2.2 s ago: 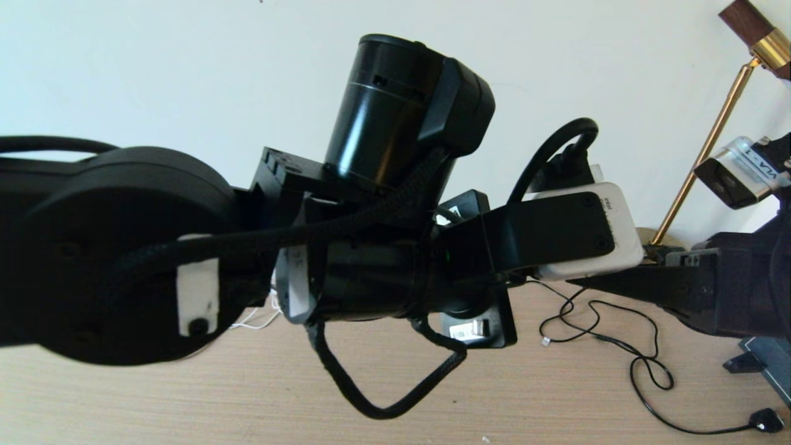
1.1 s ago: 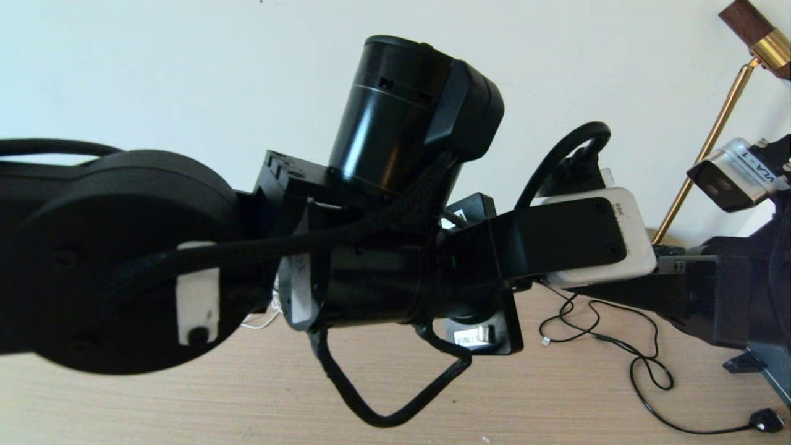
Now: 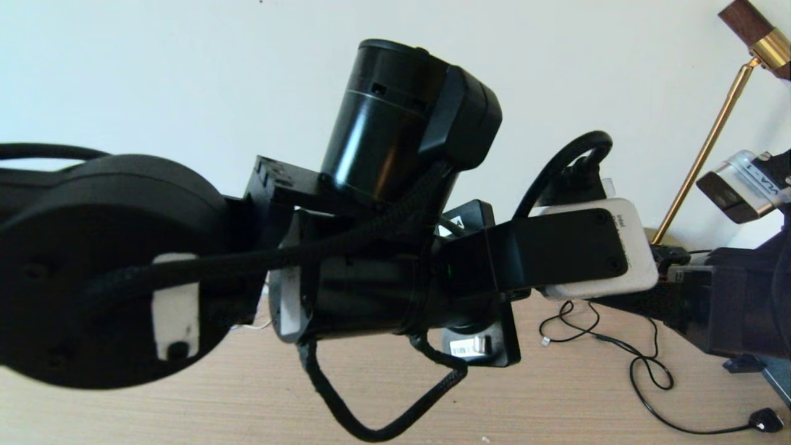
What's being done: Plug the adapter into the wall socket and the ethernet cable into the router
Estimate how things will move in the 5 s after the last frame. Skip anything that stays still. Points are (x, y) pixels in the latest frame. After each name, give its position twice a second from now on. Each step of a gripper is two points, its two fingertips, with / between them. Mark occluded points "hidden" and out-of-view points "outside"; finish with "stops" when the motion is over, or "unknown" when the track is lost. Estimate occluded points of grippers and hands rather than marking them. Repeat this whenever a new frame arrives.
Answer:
robot's left gripper: (519, 257)/(520, 261) (529, 266)/(530, 270) (534, 269)/(535, 273) (534, 272)/(535, 276) (533, 273)/(534, 277) (531, 273)/(532, 277) (531, 272)/(532, 275) (526, 269)/(527, 273) (516, 222)/(533, 294) (499, 163)/(518, 272) (494, 124)/(518, 260)
robot's right gripper: (567, 288)/(569, 285) (567, 287)/(568, 283) (564, 283)/(564, 282) (564, 286)/(564, 285) (565, 286)/(564, 286) (568, 296)/(564, 294) (566, 299)/(566, 299) (566, 301)/(566, 300) (566, 303)/(566, 303) (568, 232)/(566, 238) (579, 194)/(576, 203)

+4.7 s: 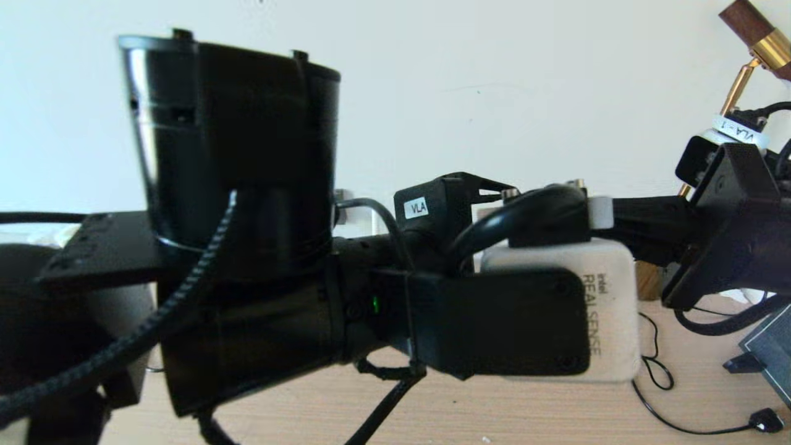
black ethernet cable: hidden hidden (371, 284) (371, 286) (370, 287) (368, 288) (286, 307) (201, 330) (195, 342) (188, 355) (182, 358)
robot's left gripper: (497, 162)/(515, 280) (489, 115)/(513, 253) (503, 109)/(519, 250) (510, 109)/(523, 252) (530, 173)/(532, 203) (543, 188)/(544, 197) (439, 205)/(441, 212) (282, 227)/(286, 229) (257, 252)/(261, 252) (255, 282)/(258, 282) (273, 283)/(276, 284)
robot's right gripper: (564, 217)/(563, 224) (576, 194)/(574, 203) (569, 207)/(567, 216) (568, 214)/(566, 223) (567, 217)/(565, 226) (566, 217)/(563, 232) (603, 175)/(580, 248) (722, 265)/(722, 266) outside outside outside

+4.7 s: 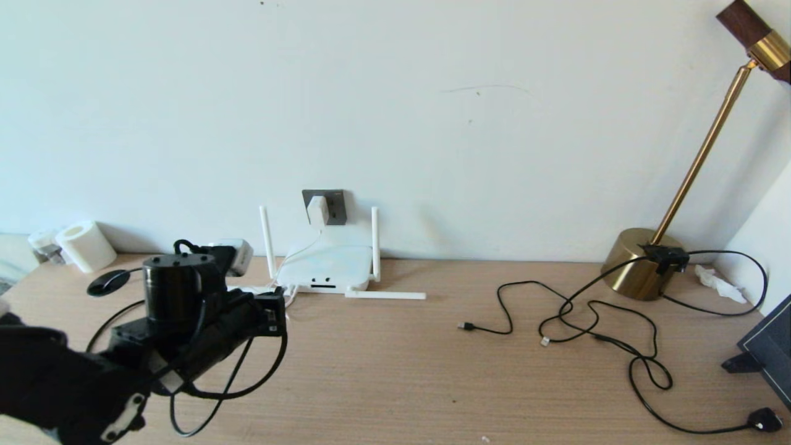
black ethernet cable: (185, 361) (180, 356) (174, 352) (171, 349) (169, 347) (168, 344) (169, 347) (171, 354) stops
robot's left gripper: (263, 285)/(267, 285) (280, 297)/(283, 298) (279, 306)/(283, 306) (280, 321)/(283, 321) (283, 336)/(287, 337) (278, 355)/(283, 356) (291, 329)/(295, 329) (293, 312)/(297, 313) (285, 304)/(288, 305) (288, 305)/(291, 306) (297, 298)/(300, 298)

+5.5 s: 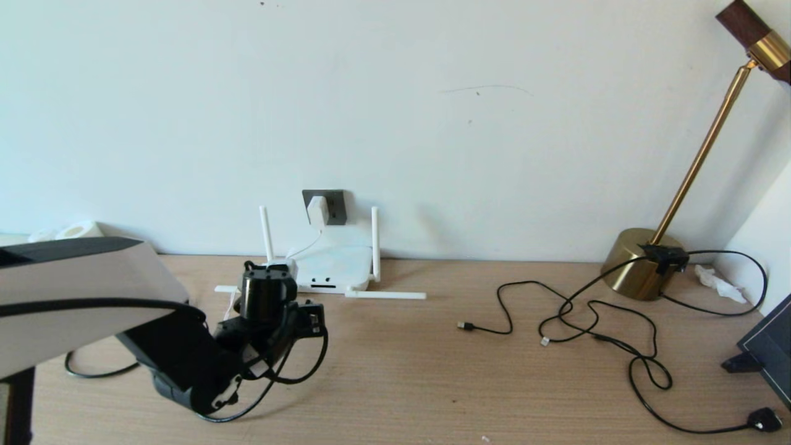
black ethernet cable: (180, 361) (186, 361) (188, 359) (188, 358) (188, 355) (190, 353) (191, 351) (190, 350) (188, 353) (183, 355) (173, 344)
robot's left gripper: (298, 298)/(301, 298) (302, 293)/(305, 292) (302, 290)/(305, 290) (301, 288)/(304, 287) (304, 283)/(307, 283) (306, 283)/(309, 283) (302, 276)/(305, 276) (300, 278)/(303, 278) (299, 285)/(302, 284) (292, 281)/(295, 281) (261, 258)/(265, 257)

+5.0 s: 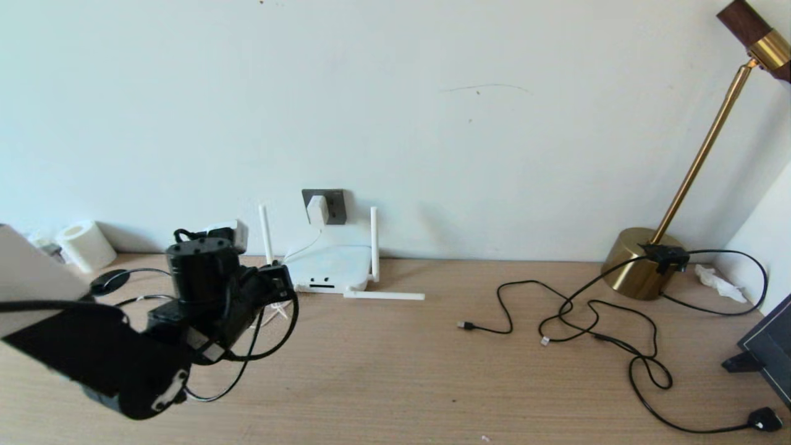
black ethernet cable: (173, 344) (159, 355) (156, 358) stops
robot's left gripper: (261, 258)/(265, 257) (230, 279)/(234, 279) (229, 294)/(234, 293) (244, 304)/(249, 304) (246, 310)/(251, 309) (247, 311)/(251, 310) (248, 312)/(252, 311) (250, 309)/(254, 309) (250, 309)/(254, 309) (256, 303)/(260, 302) (248, 303)/(252, 303)

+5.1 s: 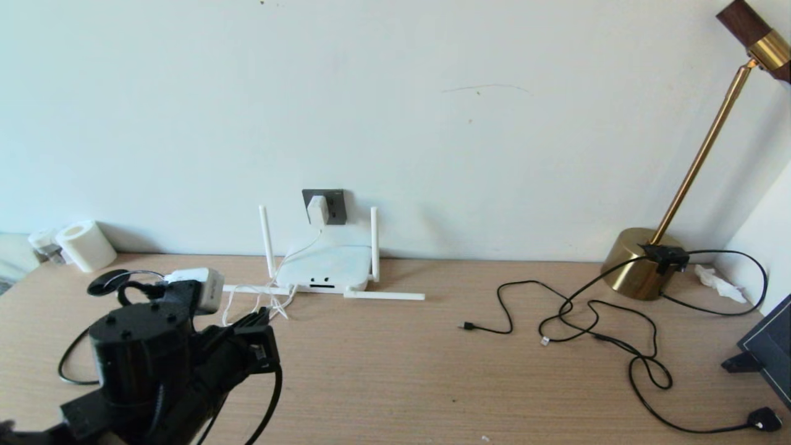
black ethernet cable: (153, 362) (153, 363) (153, 363) (154, 363) (156, 362) (164, 357) (171, 357) (174, 361) stops
robot's left gripper: (247, 303)/(251, 303) (246, 311)/(251, 311) (249, 310)/(253, 309) (257, 312)/(261, 312) (260, 313)/(264, 313) (266, 300)/(270, 299) (281, 295)/(285, 295) (284, 296)/(287, 296) stops

